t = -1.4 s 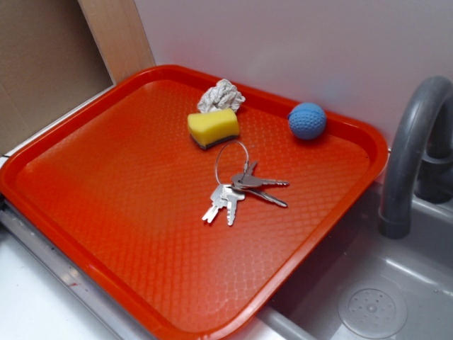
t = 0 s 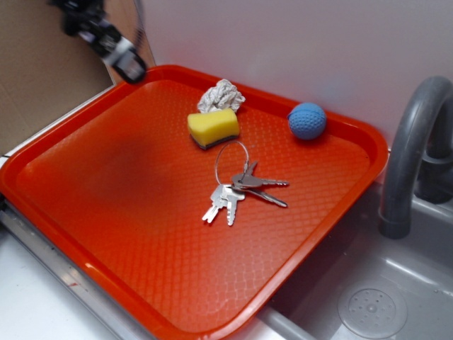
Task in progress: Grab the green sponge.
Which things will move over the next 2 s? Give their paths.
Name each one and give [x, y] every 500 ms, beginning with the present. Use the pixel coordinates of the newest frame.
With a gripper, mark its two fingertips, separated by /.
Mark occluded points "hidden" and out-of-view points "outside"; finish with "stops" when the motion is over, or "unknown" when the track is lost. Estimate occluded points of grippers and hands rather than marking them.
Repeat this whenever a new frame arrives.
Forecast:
yellow sponge with dark green pad: [213, 129] [215, 128] [216, 130] [195, 112] [158, 78]
crumpled white paper: [221, 98] [222, 98] [231, 94] [240, 91] [241, 91]
keys on wire ring: [239, 186] [240, 187] [245, 185] [249, 183] [249, 182]
black robot gripper: [137, 80]/[142, 73] [193, 125]/[198, 105] [239, 153]/[236, 123] [231, 130]/[218, 102] [198, 88]/[184, 70]

